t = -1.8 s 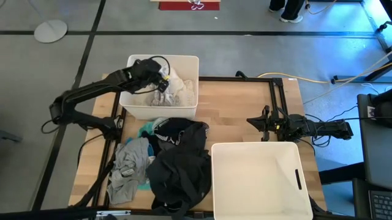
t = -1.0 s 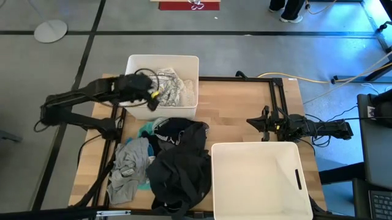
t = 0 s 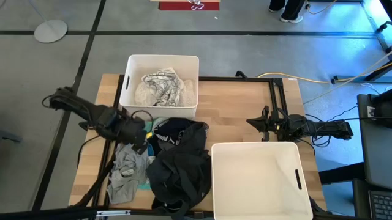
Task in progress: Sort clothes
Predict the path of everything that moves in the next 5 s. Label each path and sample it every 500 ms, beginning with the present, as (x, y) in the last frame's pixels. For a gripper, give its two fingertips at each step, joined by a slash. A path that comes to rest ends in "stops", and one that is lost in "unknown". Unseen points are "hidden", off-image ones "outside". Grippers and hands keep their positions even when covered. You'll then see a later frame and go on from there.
grey shirt: (128, 167) (128, 167) (128, 167) (128, 168) (129, 169) (133, 161) (145, 140) (149, 113) (144, 89) (137, 82) (147, 83)
robot's left gripper: (135, 142)/(141, 147) (129, 152)/(136, 158) (134, 155)/(140, 161) (138, 155)/(139, 157) (144, 148)/(144, 148) (153, 138)/(153, 139) (158, 117)/(159, 118) (143, 81)/(144, 82) (123, 57)/(125, 58) (120, 42)/(122, 42) (140, 30)/(141, 31)

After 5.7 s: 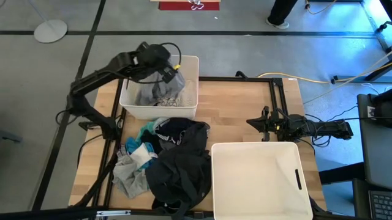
small grey garment: (130, 178) (130, 178) (130, 178) (130, 178) (130, 178) (130, 178) (130, 178) (131, 179) (132, 182) (135, 186) (146, 170)
robot's left gripper: (164, 58)/(164, 59) (168, 70)/(170, 73) (166, 71)/(171, 78) (157, 106)/(162, 114) (147, 137)/(152, 145) (133, 161)/(139, 167) (129, 167)/(135, 172) (132, 175)/(137, 181) (135, 180)/(137, 183) (139, 187)/(139, 187) (150, 168)/(150, 168)

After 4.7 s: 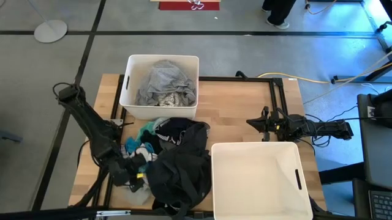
small grey garment: (135, 188) (151, 157) (154, 112) (154, 89) (153, 77) (151, 83) (153, 87) (153, 96) stops
robot's left gripper: (144, 183)/(144, 183) (153, 152)/(153, 153) (149, 101)/(149, 101) (148, 70)/(149, 70) (146, 64)/(147, 65) (146, 71)/(152, 74) (145, 82)/(151, 87) (143, 111)/(149, 116) (139, 128)/(145, 134) (138, 145)/(142, 152) (140, 149)/(144, 155)

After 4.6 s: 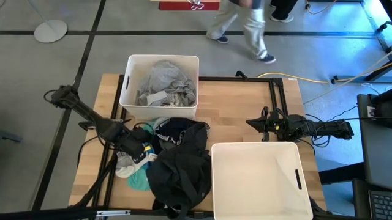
white sock: (135, 161) (135, 163) (137, 163) (141, 160) (151, 140) (155, 108) (151, 85) (147, 66) (146, 71) (150, 83) (148, 84)
robot's left gripper: (136, 145)/(141, 151) (140, 149)/(143, 155) (144, 155)/(144, 155) (147, 150)/(147, 150) (153, 127)/(153, 127) (149, 95)/(149, 95) (143, 66)/(143, 66) (134, 46)/(134, 46) (136, 54)/(141, 56) (144, 80)/(150, 85) (144, 107)/(149, 113)

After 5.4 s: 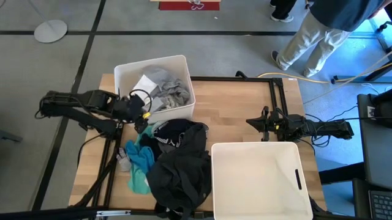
small grey garment: (150, 103) (150, 103) (148, 100) (145, 97) stops
robot's left gripper: (144, 114)/(148, 120) (146, 125)/(149, 130) (139, 115)/(145, 121) (136, 104)/(142, 109) (138, 124)/(142, 130) (127, 145)/(133, 151) (122, 158)/(127, 164) (123, 159)/(128, 165) (125, 164)/(126, 166) (126, 169)/(126, 169) (141, 155)/(142, 156)

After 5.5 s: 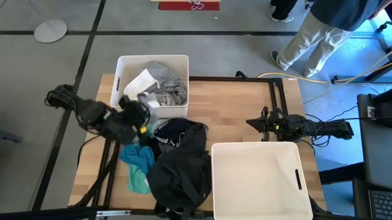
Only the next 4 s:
grey sock: (149, 106) (135, 81) (137, 79) (142, 84) (144, 88) stops
robot's left gripper: (151, 113)/(152, 114) (141, 84)/(141, 85) (139, 79)/(141, 80) (139, 78)/(146, 84) (145, 98)/(151, 105) (146, 104)/(152, 111) stops
robot's right gripper: (246, 121)/(246, 121) (246, 121)/(246, 121) (246, 121)/(246, 121) (246, 120)/(246, 120) (252, 115)/(252, 115) (242, 103)/(242, 103) (201, 97)/(201, 97) (182, 128)/(181, 121) (188, 136)/(187, 126)

